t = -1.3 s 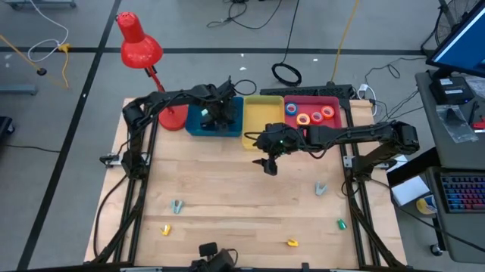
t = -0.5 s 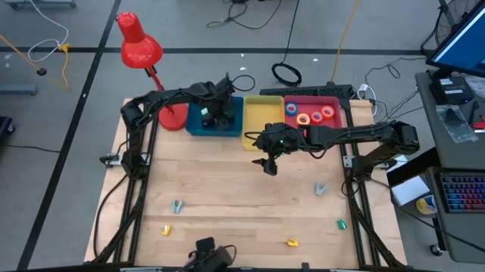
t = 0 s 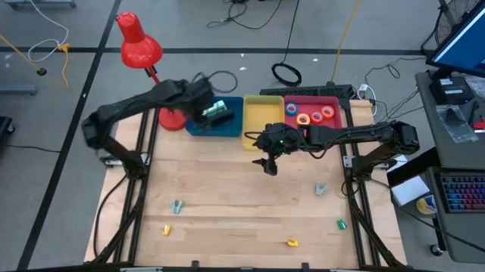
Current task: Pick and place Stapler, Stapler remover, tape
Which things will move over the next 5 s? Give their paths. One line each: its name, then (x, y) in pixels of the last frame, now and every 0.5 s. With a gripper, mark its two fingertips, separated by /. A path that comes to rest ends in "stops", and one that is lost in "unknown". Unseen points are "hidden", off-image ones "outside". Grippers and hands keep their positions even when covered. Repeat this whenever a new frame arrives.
robot's left gripper: (201, 115)/(205, 123) (182, 155)/(186, 164) (187, 178)/(192, 188) (173, 201)/(180, 209) (158, 221)/(167, 224) (156, 236)/(166, 237) (161, 238)/(171, 238) (159, 235)/(169, 236) (158, 230)/(169, 231) stops
robot's right gripper: (252, 161)/(253, 146) (250, 161)/(252, 146) (266, 170)/(265, 153) (292, 163)/(291, 145) (304, 161)/(303, 144) (311, 156)/(311, 141) (315, 157)/(315, 142) stops

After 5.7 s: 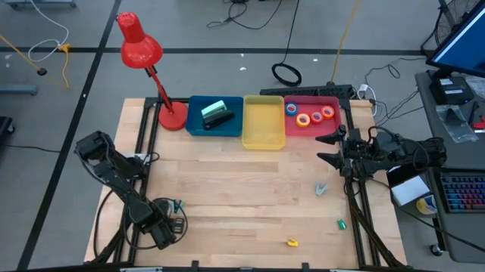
yellow staple remover: hidden hidden (195, 187) (225, 127) hidden hidden hidden (233, 129) stops
robot's left gripper: (160, 225)/(167, 225) (163, 224)/(166, 224) (194, 186)/(196, 187) (227, 123)/(229, 124) (232, 122)/(234, 123) (230, 123)/(232, 125) (229, 125)/(232, 128) (222, 123)/(230, 129) (216, 120)/(224, 130) (203, 156)/(206, 166) (201, 164)/(203, 174)
robot's right gripper: (316, 154)/(315, 140) (316, 154)/(315, 140) (316, 154)/(315, 140) (316, 154)/(315, 139) (316, 153)/(315, 139) (316, 154)/(315, 140) (316, 154)/(315, 140) (316, 152)/(315, 140) (309, 153)/(306, 138) (287, 181)/(284, 161) (288, 218)/(286, 200)

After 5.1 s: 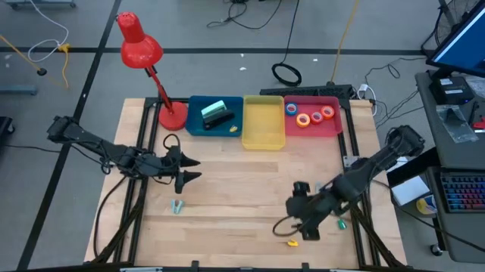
robot's left gripper: (201, 164)/(203, 174) (201, 164)/(203, 174) (201, 165)/(203, 175) (201, 168)/(202, 179) (201, 168)/(202, 179) (201, 168)/(202, 178) (201, 168)/(202, 178) (201, 168)/(202, 178) (203, 168)/(203, 177) (210, 167)/(209, 177) (225, 165)/(226, 175)
robot's right gripper: (291, 226)/(289, 208) (296, 246)/(293, 228) (291, 256)/(289, 238) (294, 251)/(295, 234) (294, 247)/(296, 233) (294, 243)/(294, 234) (292, 241)/(291, 234) (289, 237)/(289, 235) (286, 233)/(286, 231) (276, 207)/(276, 205) (255, 174)/(255, 172)

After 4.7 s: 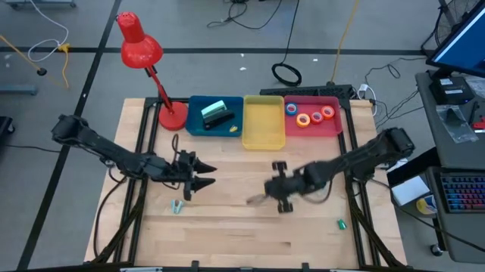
yellow staple remover: hidden hidden (244, 160) (243, 158) (242, 156) (236, 148) (220, 123) hidden hidden hidden hidden
robot's left gripper: (217, 170)/(216, 180) (233, 158)/(235, 168) (241, 151)/(244, 163) (242, 148)/(245, 160) (245, 153)/(245, 159) (242, 152)/(243, 155) (221, 117)/(222, 119) (230, 119)/(232, 121) (232, 120)/(233, 122) (230, 125)/(232, 127) (229, 120)/(234, 126)
robot's right gripper: (270, 191)/(269, 190) (249, 170)/(249, 168) (245, 162)/(245, 160) (243, 161)/(243, 159) (243, 161)/(243, 159) (248, 168)/(248, 159) (259, 173)/(259, 161) (259, 171)/(259, 159) (260, 171)/(260, 159) stops

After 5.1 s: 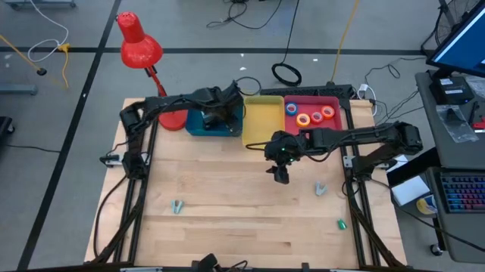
robot's left gripper: (228, 117)/(234, 124) (229, 117)/(234, 126) (232, 140)/(234, 150) (218, 146)/(218, 157) (214, 147)/(214, 158) stops
robot's right gripper: (265, 171)/(266, 161) (305, 185)/(310, 177) (327, 209)/(337, 204) (339, 224)/(350, 220) (346, 228)/(356, 225) (344, 225)/(354, 223) (343, 224)/(353, 222) (344, 223)/(352, 221) (343, 223)/(350, 221) (335, 223)/(342, 222) (338, 224)/(344, 222)

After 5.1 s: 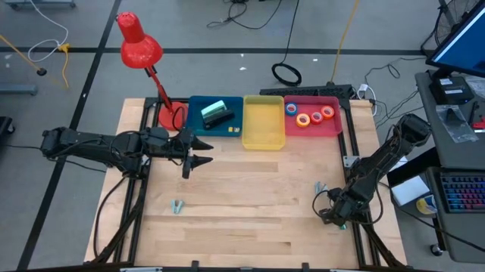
green staple remover: (342, 224) (343, 224) (326, 219) (288, 196) (271, 168) (269, 166) (270, 167) (269, 165) (269, 165) hidden hidden
robot's left gripper: (214, 148)/(214, 159) (214, 148)/(214, 159) (214, 147)/(214, 158) (223, 148)/(222, 158) (241, 157)/(239, 164) (260, 164)/(261, 170) (270, 165)/(271, 171) (271, 164)/(272, 170) (271, 165)/(271, 167) (265, 164)/(265, 165) (228, 129)/(229, 130)
robot's right gripper: (339, 224)/(344, 222) (341, 224)/(343, 223) (324, 218)/(326, 217) (288, 193)/(289, 193) (272, 164)/(272, 164) (270, 161)/(270, 161) (270, 163)/(269, 163) (270, 162)/(269, 162) (270, 160)/(269, 160) (270, 160)/(269, 159) (270, 156)/(269, 154)

